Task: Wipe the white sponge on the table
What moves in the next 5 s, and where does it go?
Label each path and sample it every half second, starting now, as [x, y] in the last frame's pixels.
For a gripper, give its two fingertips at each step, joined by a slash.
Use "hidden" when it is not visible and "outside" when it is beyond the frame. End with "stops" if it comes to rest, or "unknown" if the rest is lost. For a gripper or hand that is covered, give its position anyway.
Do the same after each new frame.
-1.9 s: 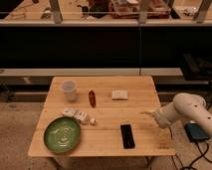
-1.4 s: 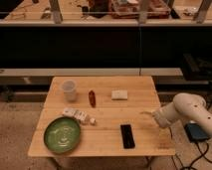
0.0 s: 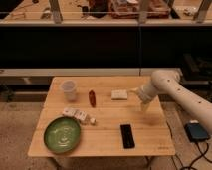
white sponge: [120, 95] [120, 95] [120, 95] [120, 95] [120, 95] [120, 95] [120, 95] [119, 96] [118, 97] [117, 99] [116, 101]
robot's right gripper: [139, 110]/[127, 92] [133, 100]/[121, 84] [126, 98]/[114, 84] [128, 97]/[117, 82] [128, 99]/[118, 85] [126, 100]/[117, 86] [125, 100]/[117, 86] [126, 100]/[118, 86] [126, 99]/[118, 85] [126, 99]/[118, 85] [124, 99]/[119, 91]

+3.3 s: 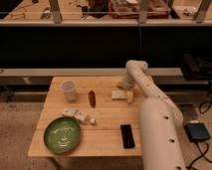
white sponge: [120, 95] [119, 97] [118, 98] [116, 100] [115, 102] [114, 104] [113, 106] [112, 107] [111, 109] [112, 110] [114, 111]
robot's right gripper: [125, 100]/[117, 86] [126, 99]/[118, 85] [126, 99]/[118, 85] [125, 99]/[118, 88] [121, 97]/[119, 94] [119, 104]/[118, 102] [115, 109]/[114, 107] [126, 106]/[125, 105] [124, 106]/[122, 104] [112, 105]/[110, 104] [117, 107]/[116, 105]

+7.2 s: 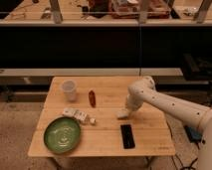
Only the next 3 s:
white sponge: [124, 114] [128, 107] [137, 99] [135, 97] [130, 96] [125, 96] [123, 95]
robot's right gripper: [128, 110]/[127, 108] [132, 104]/[131, 102] [143, 98]/[142, 96] [142, 96]/[141, 95] [133, 95]/[133, 93] [128, 96]/[127, 94] [127, 96]/[126, 94]

